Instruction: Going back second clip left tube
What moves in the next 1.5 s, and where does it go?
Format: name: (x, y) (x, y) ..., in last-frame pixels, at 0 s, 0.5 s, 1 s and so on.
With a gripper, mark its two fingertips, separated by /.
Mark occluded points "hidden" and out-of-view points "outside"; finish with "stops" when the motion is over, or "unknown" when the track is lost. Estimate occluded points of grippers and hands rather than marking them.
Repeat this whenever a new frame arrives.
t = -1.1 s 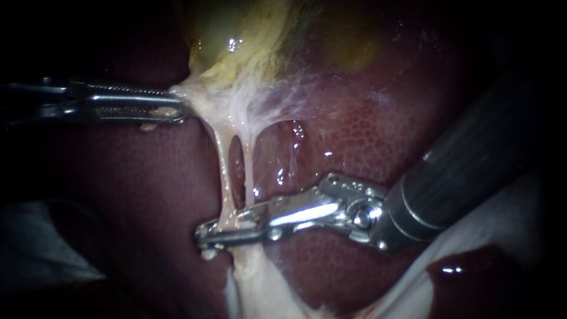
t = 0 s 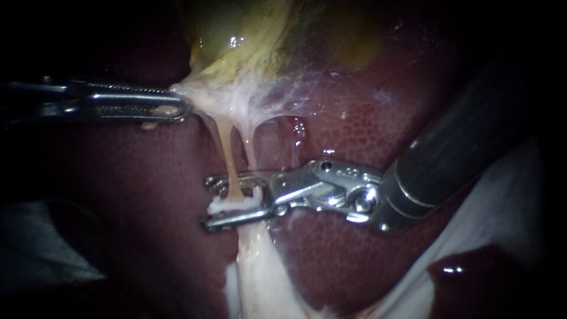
white surgical clip: (236, 203) (233, 205) (239, 210) (246, 216)
white surgical clip: (232, 217) (232, 217) (238, 222) (245, 229)
left gripper: (192, 108)/(188, 94) (190, 108)/(186, 94) (201, 114)/(197, 100) (215, 122)/(211, 107)
right gripper: (203, 225)/(206, 182) (245, 219)/(248, 169) (287, 215)/(286, 162) (329, 211)/(323, 156)

